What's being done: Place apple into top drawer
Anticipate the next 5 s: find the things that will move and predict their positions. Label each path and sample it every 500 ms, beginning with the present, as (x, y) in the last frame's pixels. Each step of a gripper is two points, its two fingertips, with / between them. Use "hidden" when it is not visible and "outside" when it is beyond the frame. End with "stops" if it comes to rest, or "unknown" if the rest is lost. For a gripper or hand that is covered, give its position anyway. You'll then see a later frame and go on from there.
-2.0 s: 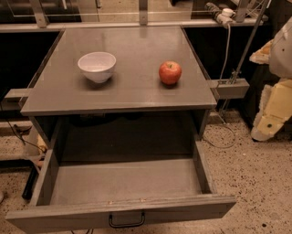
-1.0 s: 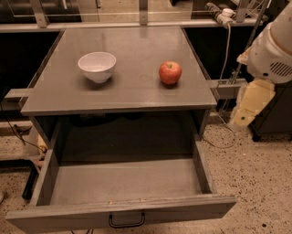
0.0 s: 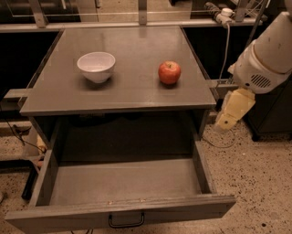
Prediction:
red apple: (170, 73) (170, 73) (170, 73) (170, 73) (170, 73) (170, 73) (170, 73) (170, 73) (171, 71) (173, 70) (177, 72)
robot gripper: (219, 130)/(229, 70) (197, 121)/(214, 70) (182, 109)/(202, 65) (173, 103)/(192, 61) (164, 96)/(182, 57) (159, 92)/(175, 53) (163, 89)/(175, 52) (166, 89)/(175, 55) (167, 84)/(174, 59) (169, 81)/(174, 63) (173, 85)/(179, 66)

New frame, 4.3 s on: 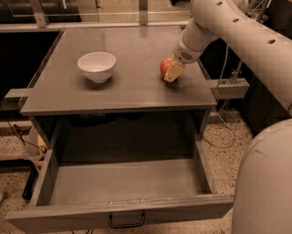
red apple: (171, 69) (176, 72) (180, 74) (184, 78) (185, 86) (186, 93) (185, 112) (177, 136) (175, 144) (156, 154) (133, 159)
robot gripper: (167, 80)/(173, 62) (172, 84)/(178, 65) (176, 87)/(182, 67) (178, 92)/(186, 71) (178, 101)/(187, 78) (177, 109)/(188, 85) (174, 128)/(186, 104) (167, 151)/(179, 128) (164, 159)/(176, 136) (146, 168)/(157, 146) (124, 171)/(135, 151)

